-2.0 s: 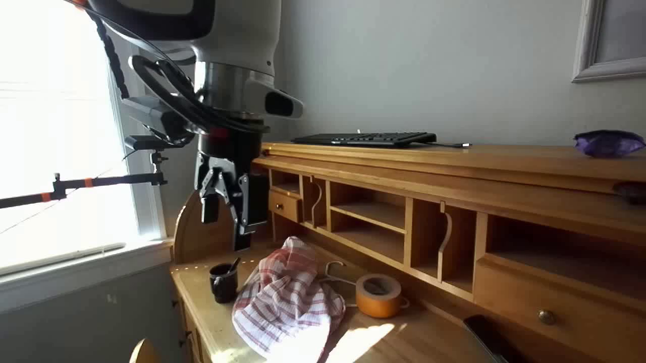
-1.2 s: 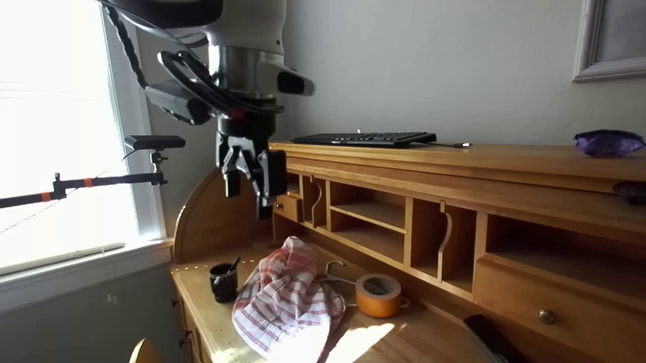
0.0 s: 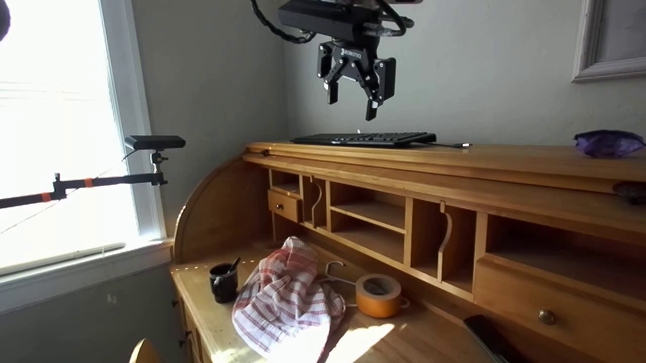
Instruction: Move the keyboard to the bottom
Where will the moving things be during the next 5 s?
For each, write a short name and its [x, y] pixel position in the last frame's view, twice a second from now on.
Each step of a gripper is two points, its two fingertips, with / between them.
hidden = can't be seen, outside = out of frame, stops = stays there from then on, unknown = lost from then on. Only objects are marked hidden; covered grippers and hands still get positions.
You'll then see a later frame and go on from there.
black keyboard: [364, 139] [364, 139] [364, 139] [364, 139] [364, 139] [364, 139] [362, 139] [357, 138] [352, 135] [348, 130] [346, 131]
gripper: [369, 119]/[334, 105] [379, 121]/[343, 107] [406, 122]/[372, 106] [421, 136]/[388, 119] [423, 147]/[394, 129] [415, 147]/[392, 129] [405, 148]/[384, 127] [393, 148]/[380, 130] [379, 138]/[371, 122] [368, 127]/[362, 115] [362, 130]/[361, 127]

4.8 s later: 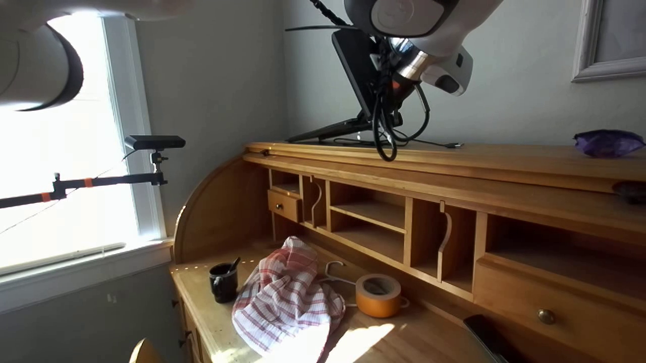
gripper: [363, 125]/[362, 122] [362, 138]/[360, 135] [367, 146]/[365, 143] [369, 146]/[368, 143] [351, 150]/[349, 147] [350, 152]/[345, 143] [384, 121]/[365, 93] [399, 141]/[377, 108] [389, 149]/[369, 116] [382, 150]/[366, 116] [376, 149]/[364, 115]

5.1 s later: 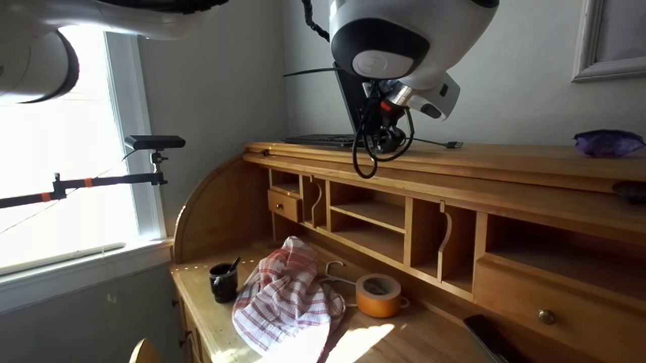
black keyboard: [342, 140] [342, 140] [339, 135] [336, 128] [326, 117] [322, 109] [322, 106] [328, 112] [334, 118] [340, 125] [342, 130]
gripper: [375, 149]/[364, 115] [371, 149]/[365, 123] [364, 142]/[362, 133] [360, 132]/[358, 124] [341, 116]/[339, 107] [330, 90]/[331, 80] [336, 93]/[337, 84] [338, 99]/[339, 90] [349, 112]/[348, 103] [374, 127]/[372, 119] [382, 134]/[380, 126]

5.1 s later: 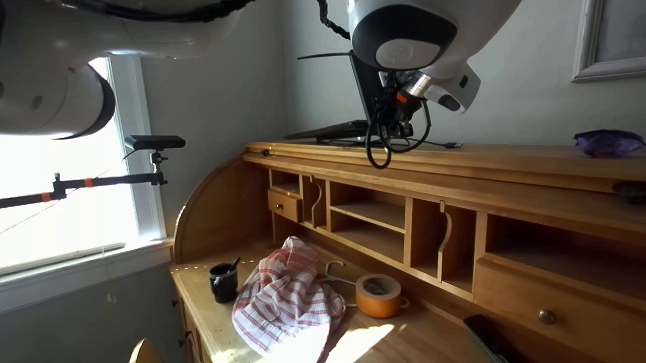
black keyboard: [342, 131] [345, 137] [343, 140] [343, 140] [343, 140] [343, 140] [343, 140] [340, 137] [337, 133] [325, 116] [322, 106]
gripper: [382, 134]/[379, 126] [383, 141]/[380, 131] [384, 149]/[374, 121] [384, 149]/[373, 116] [375, 150]/[365, 117] [369, 149]/[362, 115] [364, 149]/[360, 118] [358, 142]/[357, 132] [357, 139]/[356, 130] [337, 111]/[337, 102] [338, 96]/[339, 87]

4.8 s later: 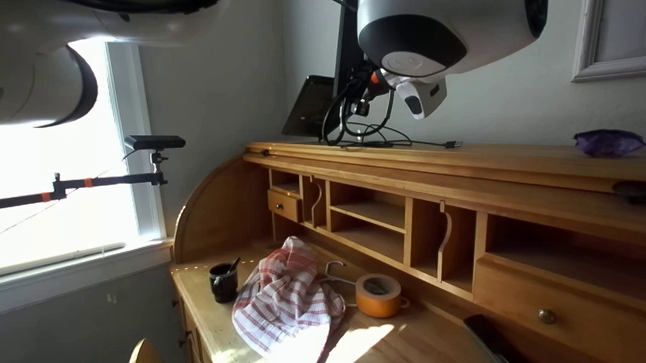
black keyboard: [322, 107] [322, 104] [321, 109] [324, 109] [327, 108] [328, 106] [324, 101] [316, 92] [308, 83] [298, 74] [285, 67]
gripper: [337, 99]/[338, 90] [338, 96]/[339, 86] [336, 102]/[337, 93] [338, 98]/[338, 90] [351, 94]/[350, 87] [349, 99]/[346, 92] [346, 93]/[343, 86] [330, 82]/[328, 75] [324, 71]/[323, 61] [333, 59]/[335, 49] [313, 59]/[315, 48]

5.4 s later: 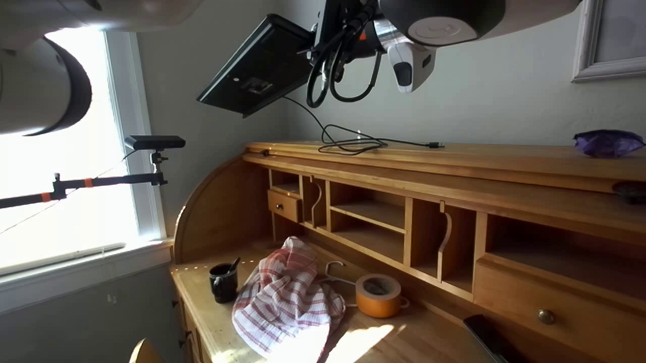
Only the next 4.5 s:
black keyboard: [271, 67] [271, 103] [279, 144] [295, 186] [310, 226] [310, 265] [306, 296] [310, 306] [306, 314] [298, 318]
gripper: [302, 57]/[304, 46] [299, 89]/[301, 78] [317, 137]/[318, 125] [328, 179]/[327, 166] [350, 225]/[349, 213] [340, 272]/[339, 260] [345, 313]/[343, 301] [367, 335]/[364, 322] outside/[368, 326] outside/[372, 330]

